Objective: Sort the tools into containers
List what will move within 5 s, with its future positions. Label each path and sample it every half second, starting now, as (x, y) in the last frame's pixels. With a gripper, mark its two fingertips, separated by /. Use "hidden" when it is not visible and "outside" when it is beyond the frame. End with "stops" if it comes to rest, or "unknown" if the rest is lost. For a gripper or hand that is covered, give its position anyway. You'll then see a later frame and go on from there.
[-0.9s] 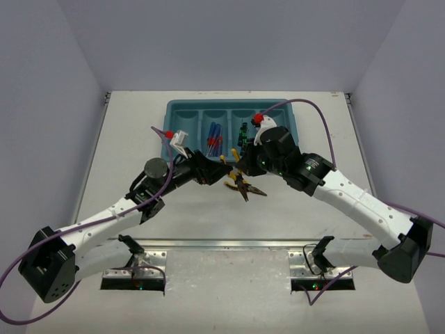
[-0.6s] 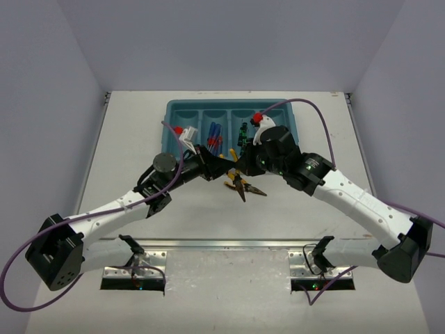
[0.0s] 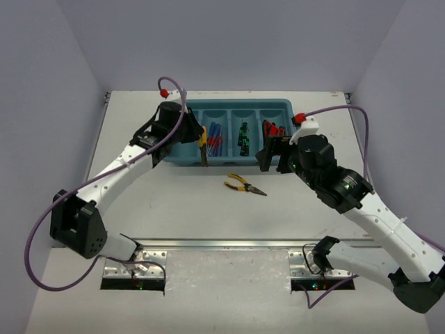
yellow-handled pliers: (202, 143) (195, 137) (188, 132) stops
yellow and black long-nose pliers: (244, 186) (244, 186) (244, 186) (244, 186) (244, 186) (244, 188) (241, 197) (232, 181) (218, 191) stops
robot's left gripper: (200, 129)/(202, 129) (177, 105)/(179, 105) (175, 112)/(193, 113) (139, 120)/(164, 115) (148, 164)/(171, 163) (150, 162)/(173, 163) (152, 162)/(175, 164) (168, 163)/(185, 170) (190, 171)/(195, 189) (212, 172)/(214, 186) (213, 167)/(213, 171)
robot's right gripper: (258, 155)/(283, 153) (263, 168)/(288, 162) (252, 192)/(273, 180) (245, 199)/(257, 191) (233, 195)/(241, 185) (232, 193)/(235, 190) (229, 197)/(229, 197) (223, 176)/(223, 176) (213, 183)/(213, 183) stops

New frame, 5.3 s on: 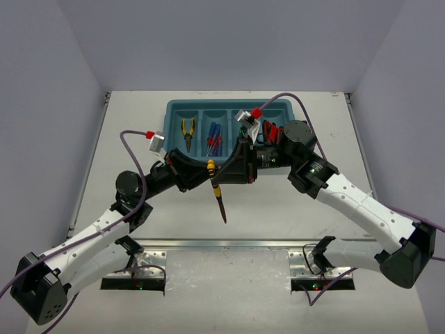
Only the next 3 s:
yellow and black long-nose pliers: (216, 189) (222, 168) (198, 127) (191, 122) (186, 130) (185, 136) (185, 136)
robot's left gripper: (218, 168)/(218, 169) (219, 150)/(220, 150) (185, 106)/(186, 106) (170, 103)/(171, 103) (175, 111)/(183, 112) (153, 102)/(178, 99) (106, 153)/(134, 144)
robot's right gripper: (212, 182)/(212, 181) (218, 178)/(224, 165) (263, 156)/(286, 147) (278, 166)/(302, 155) (274, 171)/(298, 160) (275, 168)/(301, 159) (298, 165)/(328, 161)

